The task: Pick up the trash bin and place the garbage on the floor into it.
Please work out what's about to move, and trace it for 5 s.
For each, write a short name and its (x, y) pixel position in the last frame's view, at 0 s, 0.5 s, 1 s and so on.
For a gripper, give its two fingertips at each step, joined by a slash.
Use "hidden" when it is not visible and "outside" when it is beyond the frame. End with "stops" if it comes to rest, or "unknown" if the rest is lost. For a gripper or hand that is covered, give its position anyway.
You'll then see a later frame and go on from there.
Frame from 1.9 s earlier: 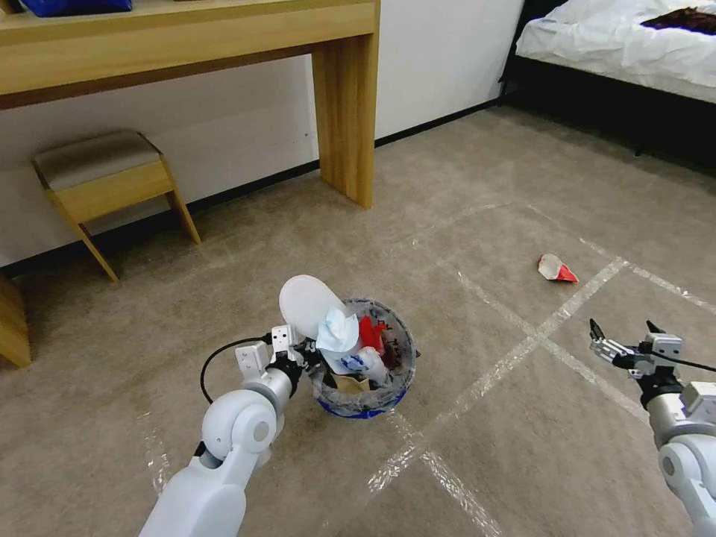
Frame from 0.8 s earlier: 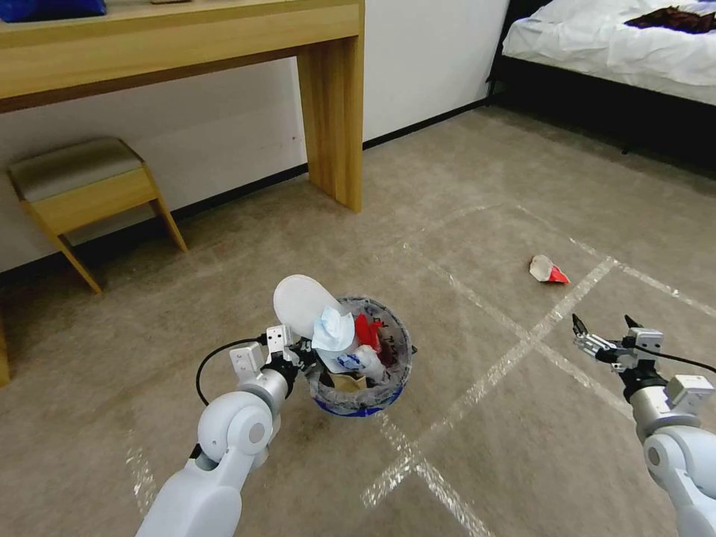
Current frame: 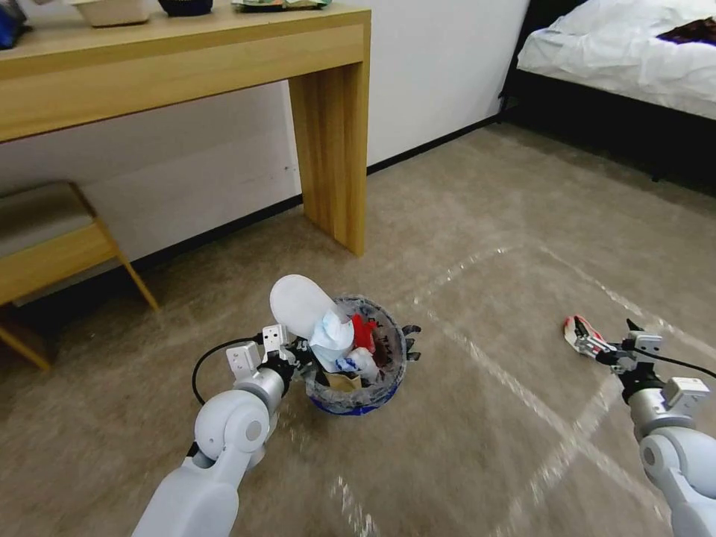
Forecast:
crushed red and white paper cup: (584, 337) (613, 376) (611, 373) (610, 370) (610, 370) (600, 369) (600, 369) (592, 366) (564, 358) stops
robot's left gripper: (310, 336)/(311, 336) (311, 336)/(311, 336) (313, 337)/(313, 336) (322, 328)/(323, 328) (319, 325)/(319, 325) (318, 330)/(319, 330) (319, 328)/(320, 328) (319, 331)/(320, 331) (318, 334)/(319, 334) (315, 330)/(315, 330) (320, 327)/(321, 327)
robot's right gripper: (632, 322)/(580, 319) (652, 321)/(597, 318) (685, 328)/(627, 327) (675, 334)/(621, 337) (669, 344)/(616, 345) (670, 346)/(616, 346) (672, 348)/(617, 347) (671, 348)/(617, 346) (669, 351)/(615, 348) (674, 351)/(620, 349) (686, 349)/(631, 349)

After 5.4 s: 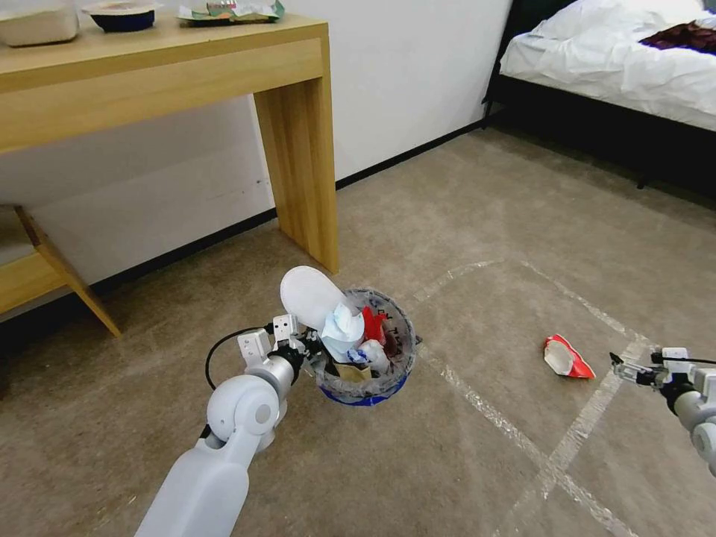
red trash bin with liner: (364, 347) (365, 348) (361, 350) (362, 351) (364, 354) (359, 349) (353, 350) stops
crushed red and white paper cup: (566, 358) (577, 375) (599, 412) (594, 407) (594, 407) (594, 407) (594, 407) (594, 407) (598, 407) (602, 407) (607, 403)
robot's left gripper: (320, 328)/(320, 328) (321, 330)/(321, 330) (318, 332)/(319, 332) (319, 332)/(320, 332) (318, 331)/(319, 331) (317, 331)/(318, 331) (308, 331)/(309, 331) stops
robot's right gripper: (667, 354)/(615, 354) (665, 359)/(613, 358) (661, 356)/(610, 355) (657, 355)/(608, 362) (660, 375)/(614, 384) (659, 405)/(614, 410) (617, 410)/(575, 414) (625, 407)/(584, 412) (623, 404)/(585, 410) (619, 411)/(603, 414) (615, 416)/(615, 416)

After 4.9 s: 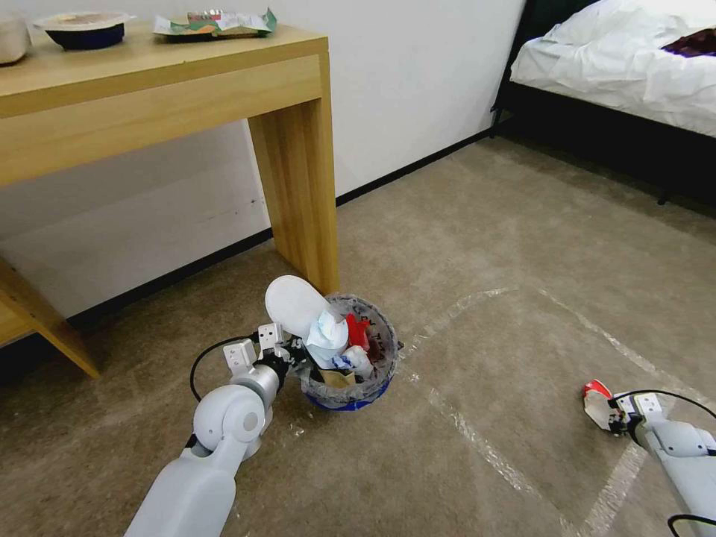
red trash bin with liner: (349, 352) (353, 356) (357, 360) (363, 362) (369, 365) (375, 367) (390, 371) (393, 369) (393, 364) (391, 358) (390, 356)
crushed red and white paper cup: (605, 407) (613, 387) (620, 367) (568, 314) (517, 262) (465, 209) (404, 263) (400, 296) (397, 319) (399, 336) (401, 354)
robot's left gripper: (304, 335)/(305, 335) (306, 336)/(307, 336) (314, 339)/(314, 339) (323, 340)/(324, 339) (322, 343)/(323, 342) (331, 345)/(332, 345) (346, 347)/(347, 347) (351, 344)/(352, 344) (350, 340)/(351, 340) (346, 336)/(346, 336) (348, 335)/(348, 335)
robot's right gripper: (614, 415)/(614, 415) (627, 417)/(627, 417) (632, 380)/(632, 380) (602, 305)/(602, 305) (535, 243)/(535, 243) (461, 240)/(461, 240) (409, 290)/(409, 290) (401, 324)/(401, 324) (406, 336)/(406, 336) (411, 332)/(403, 341) (422, 328)/(402, 349)

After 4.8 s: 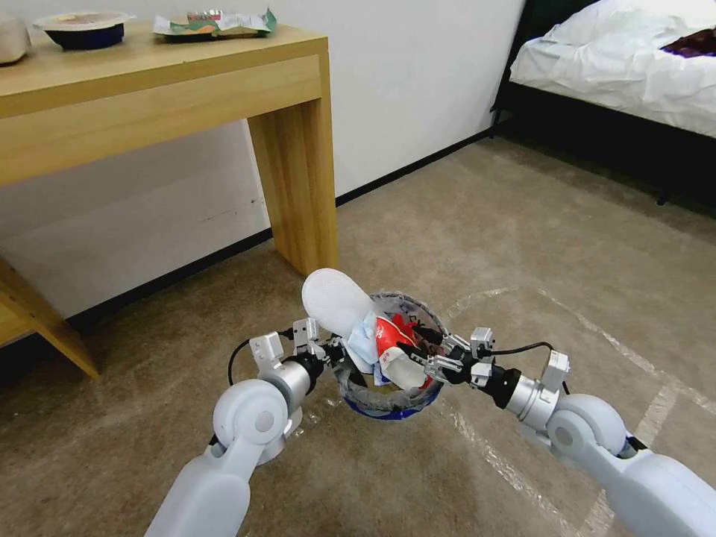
red trash bin with liner: (390, 356) (390, 356) (390, 355) (387, 356) (369, 366) (359, 370) (356, 370) (353, 370) stops
crushed red and white paper cup: (401, 354) (401, 354) (402, 353) (396, 355) (378, 362) (368, 366) (367, 364) stops
robot's left gripper: (347, 335)/(348, 335) (347, 336)/(348, 335) (347, 337)/(347, 337) (342, 338)/(342, 338) (325, 346)/(326, 345) (320, 348)/(320, 348) (322, 345)/(323, 345) (314, 348)/(325, 346) (302, 350)/(335, 341) (290, 344)/(328, 336) (259, 317)/(301, 313)
robot's right gripper: (418, 329)/(402, 345) (425, 325)/(403, 349) (432, 306)/(415, 338) (453, 265)/(439, 299) (475, 263)/(457, 290) (489, 268)/(470, 294) (489, 276)/(470, 300) (490, 280)/(470, 304) (492, 285)/(472, 308) (493, 285)/(473, 309) (502, 273)/(478, 292)

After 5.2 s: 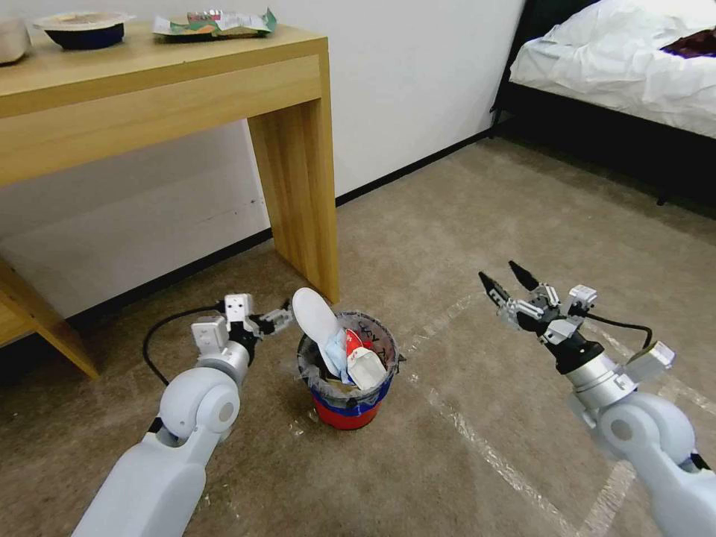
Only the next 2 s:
robot's left gripper: (243, 303)/(288, 300) (200, 314)/(255, 311) (173, 317)/(239, 315) stops
robot's right gripper: (516, 264)/(486, 272) (565, 295)/(516, 299) (575, 319)/(518, 324) stops

